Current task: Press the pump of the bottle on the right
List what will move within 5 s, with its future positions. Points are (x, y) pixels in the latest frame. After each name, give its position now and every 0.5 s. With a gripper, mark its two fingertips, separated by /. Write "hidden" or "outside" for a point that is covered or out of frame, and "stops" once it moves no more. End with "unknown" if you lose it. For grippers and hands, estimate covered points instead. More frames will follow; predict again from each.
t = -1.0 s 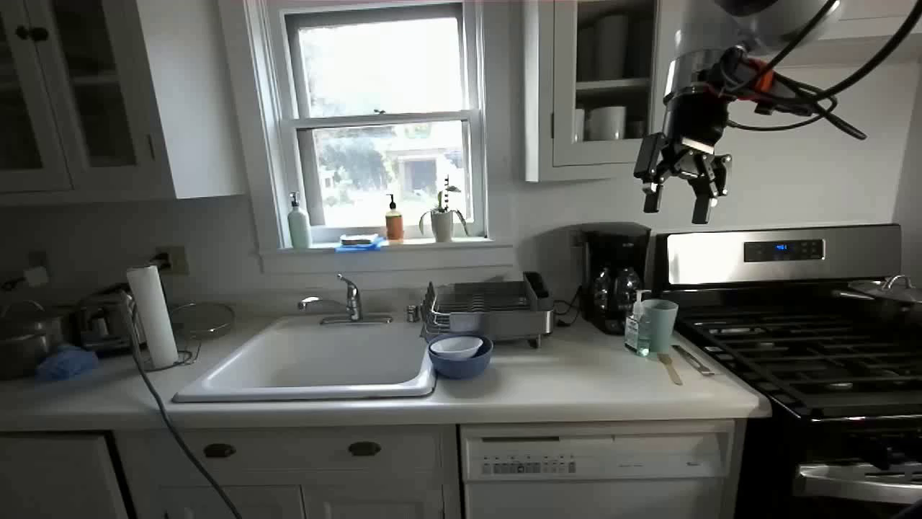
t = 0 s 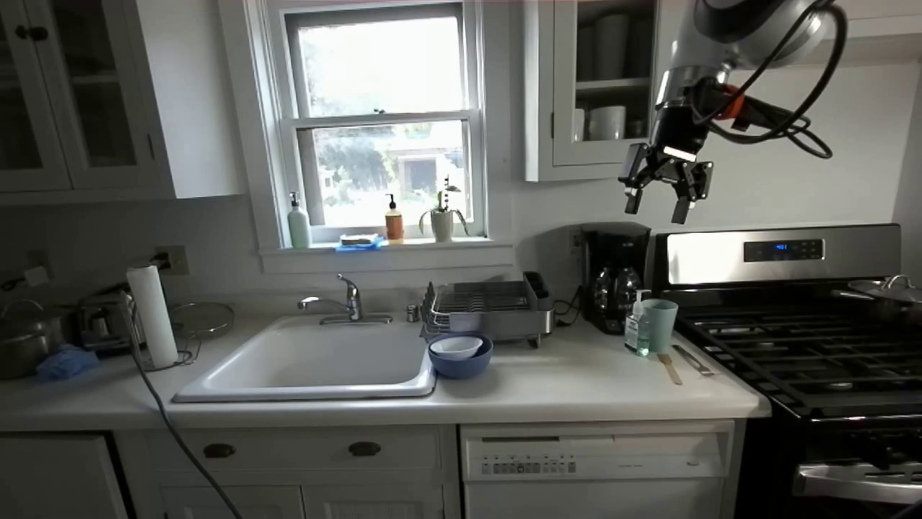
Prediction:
gripper: (676, 223)/(633, 215) (666, 239)/(630, 243) (660, 266)/(626, 271) (660, 271)/(626, 276) (661, 271)/(627, 274) (654, 276)/(634, 276) (642, 280)/(639, 280) (639, 282)/(639, 282) (640, 286)/(640, 286) stops

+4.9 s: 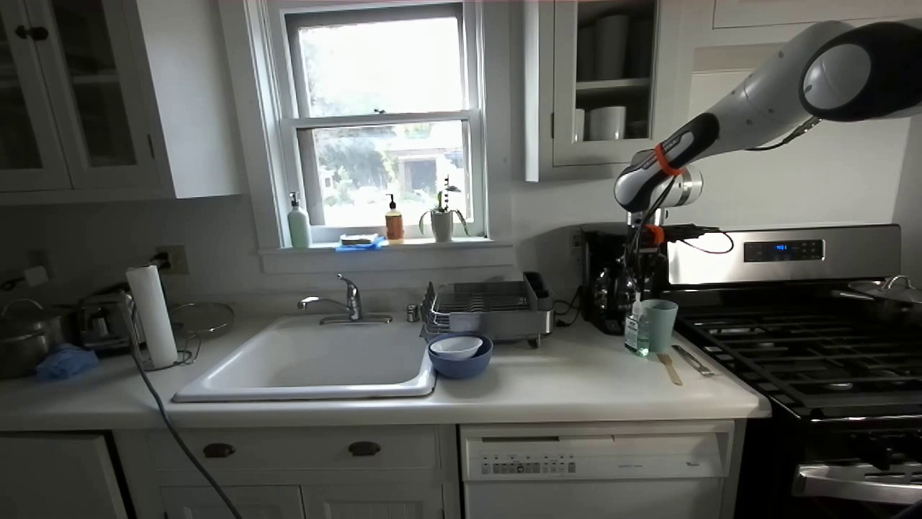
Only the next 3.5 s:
gripper: (641, 290)/(640, 291) (642, 294)/(641, 294) (639, 298)/(638, 298) (641, 298)/(641, 298) (650, 297)/(643, 297) (668, 294)/(643, 296) (677, 282)/(644, 283) (688, 265)/(654, 265)

